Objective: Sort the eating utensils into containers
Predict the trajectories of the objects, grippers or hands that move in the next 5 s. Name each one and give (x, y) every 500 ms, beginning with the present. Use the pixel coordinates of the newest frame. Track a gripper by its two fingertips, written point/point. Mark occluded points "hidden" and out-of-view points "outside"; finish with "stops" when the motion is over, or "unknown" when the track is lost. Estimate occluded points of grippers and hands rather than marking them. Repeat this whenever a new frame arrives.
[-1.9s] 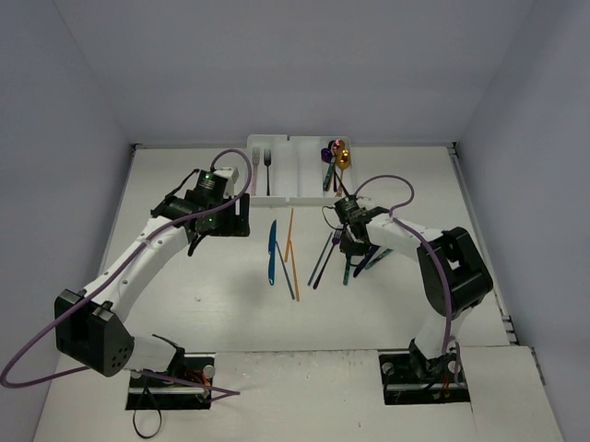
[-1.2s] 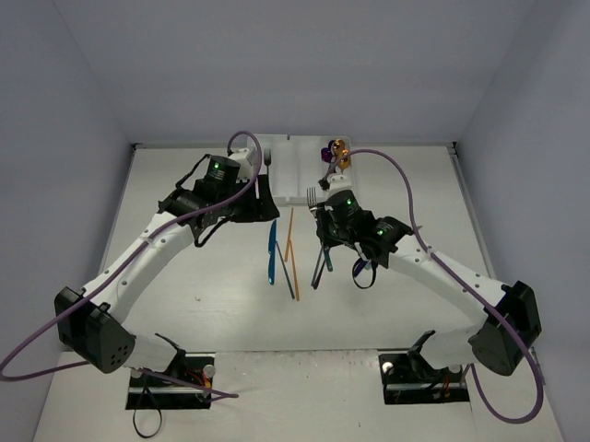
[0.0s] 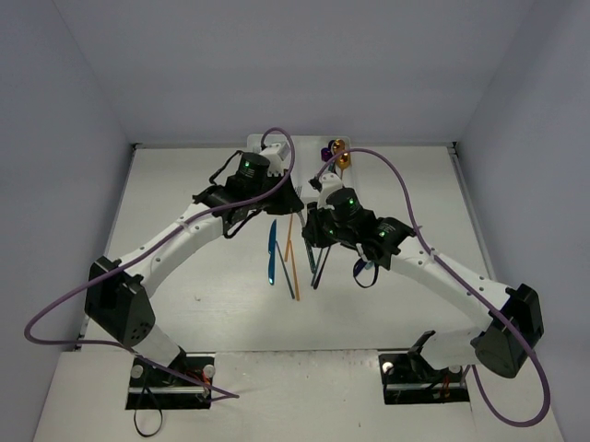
silver fork with green handle: (305, 230) (276, 204) (256, 166) (259, 171) stops
purple fork: (326, 256) (326, 256) (326, 256) (326, 256) (326, 256) (326, 256) (326, 256) (328, 256) (321, 244) (271, 182) (259, 170)
robot's left gripper: (300, 206)/(302, 206) (269, 180)/(271, 180) (251, 144)/(253, 144) (246, 152)/(262, 150) (282, 180)/(303, 184) (318, 244)/(331, 250) (326, 252)/(334, 255) (329, 252)/(335, 255) (330, 251)/(332, 251) (277, 175)/(279, 175) (254, 164)/(256, 164)
robot's right gripper: (302, 234)/(306, 232) (302, 231)/(325, 224) (317, 240)/(341, 237) (323, 241)/(347, 240) (371, 226)/(397, 233) (394, 235)/(420, 244) (395, 238)/(421, 246) (395, 239)/(421, 247) (396, 239)/(422, 248) (397, 239)/(423, 247) (391, 240)/(416, 249)

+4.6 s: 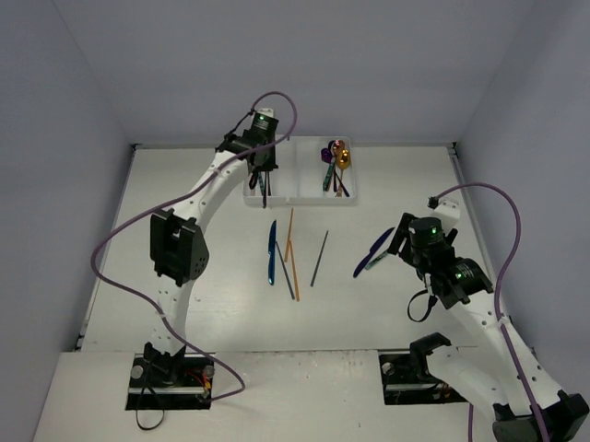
shiny teal-blue knife: (272, 252) (272, 252) (272, 252) (272, 252) (272, 252) (272, 252) (274, 252) (276, 247) (274, 205) (283, 158) (285, 169)
robot's left gripper: (268, 168)/(270, 168) (256, 162)/(257, 162) (249, 163)/(264, 163) (248, 191)/(266, 192) (260, 251)/(277, 253) (264, 262)/(275, 263) (270, 257)/(278, 257) (273, 253)/(276, 253) (272, 206)/(275, 206) (282, 157)/(285, 157) (283, 170)/(287, 170)
robot's right gripper: (396, 239)/(422, 248) (390, 240)/(415, 249) (385, 244)/(411, 252) (381, 246)/(406, 254) (381, 245)/(407, 253) (383, 244)/(409, 252) (383, 246)/(408, 254) (383, 246)/(408, 254) (383, 246)/(409, 253) (382, 240)/(408, 247) (380, 242)/(406, 247)

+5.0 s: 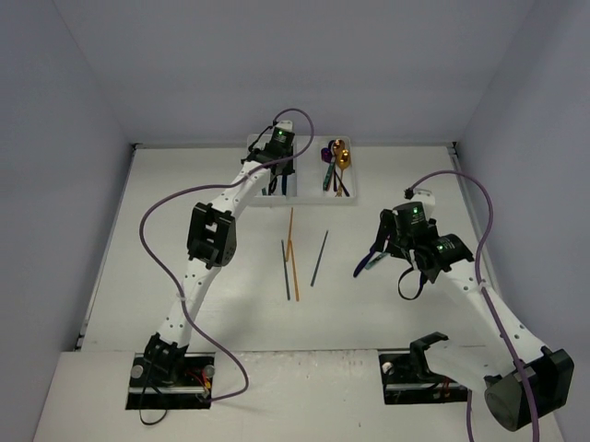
silver knife with green handle: (394, 248) (394, 248) (394, 248) (394, 248) (397, 248) (405, 241) (343, 158) (288, 158) (286, 171) (292, 170) (292, 170)
robot's left gripper: (283, 170)/(287, 170) (267, 168)/(286, 169) (235, 201)/(257, 203) (222, 225)/(244, 227) (221, 230)/(243, 232) (220, 230)/(242, 232) (213, 234)/(236, 235) (196, 243)/(220, 244) (189, 250)/(213, 250) stops
robot's right gripper: (380, 242)/(406, 247) (382, 242)/(407, 251) (387, 240)/(407, 251) (382, 244)/(398, 254) (391, 249)/(399, 255) (400, 242)/(404, 244) (339, 163)/(343, 163) (287, 163)/(291, 162) (283, 173)/(287, 173) (279, 166)/(299, 168) (340, 176)/(363, 184)

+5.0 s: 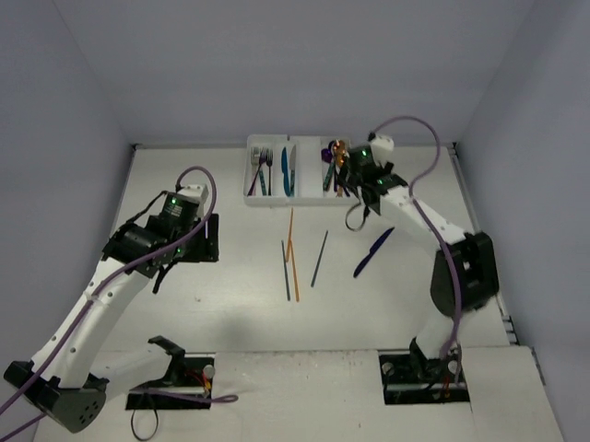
dark indigo knife: (373, 252) (373, 252) (373, 252) (371, 247) (354, 195) (312, 154) (292, 163) (278, 172) stops
robot's left gripper: (190, 251)/(214, 251) (194, 245)/(219, 247) (195, 245)/(219, 247) (195, 247)/(219, 250) (194, 247)/(218, 249) (192, 250)/(217, 251) (193, 260)/(217, 259) (192, 264)/(216, 263) (192, 263)/(216, 262) (197, 257)/(221, 256) (200, 256)/(223, 255)
robot's right gripper: (345, 179)/(368, 187) (363, 238)/(383, 248) (365, 246)/(380, 255) (370, 248)/(375, 251) (354, 194)/(359, 195) (309, 153)/(313, 153) (287, 164)/(291, 164) (273, 159)/(287, 159) (308, 175)/(326, 178) (333, 240)/(349, 243) (323, 249)/(335, 252)

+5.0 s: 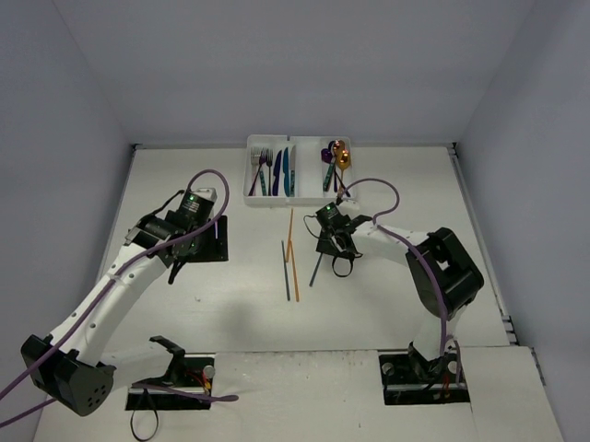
blue-grey chopstick: (319, 259) (317, 257) (316, 256) (316, 256) (317, 257) (315, 242) (315, 171) (310, 163) (303, 170) stops
robot's left gripper: (199, 256)/(223, 255) (200, 256)/(222, 255) (204, 255)/(217, 255) (203, 255)/(217, 254) (203, 255)/(217, 254) (204, 255)/(216, 255) (204, 257)/(215, 257) (205, 264)/(216, 263) (219, 266)/(246, 265) (254, 270)/(278, 270) (269, 277)/(284, 277)
robot's right gripper: (323, 249)/(336, 252) (327, 249)/(329, 249) (318, 217)/(324, 218) (310, 249)/(325, 249) (313, 253)/(320, 253) (314, 239)/(316, 239) (315, 168)/(317, 168) (305, 162)/(315, 162) (325, 164)/(340, 163) (379, 190)/(402, 193) (392, 206)/(416, 210)

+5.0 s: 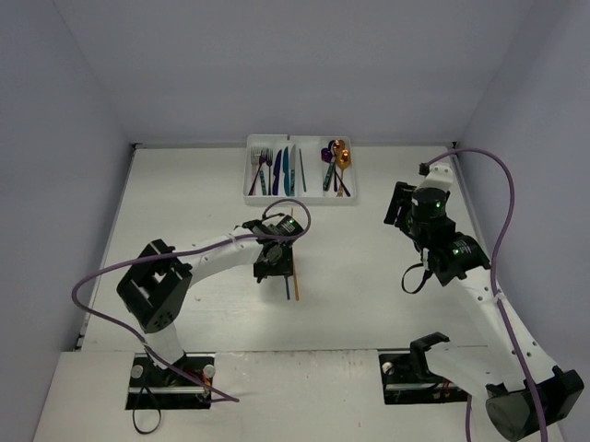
blue-grey chopstick: (286, 270) (286, 270) (285, 270) (276, 271) (293, 213) (310, 162) (305, 169) stops
robot's left gripper: (268, 276)/(284, 275) (278, 275)/(291, 275) (281, 278)/(288, 278) (275, 278)/(277, 278) (290, 202)/(292, 202) (309, 174)/(311, 174) (307, 171)/(311, 171) (286, 159)/(304, 159) (216, 198)/(245, 196) (193, 240)/(223, 238) (193, 245)/(223, 243)
robot's right gripper: (392, 205)/(415, 209) (391, 211)/(415, 215) (392, 212)/(416, 216) (393, 213)/(417, 217) (394, 216)/(418, 220) (387, 225)/(411, 228) (376, 232)/(399, 233) (344, 240)/(366, 237) (297, 259)/(314, 255) (291, 272)/(300, 271) (299, 270)/(301, 270)

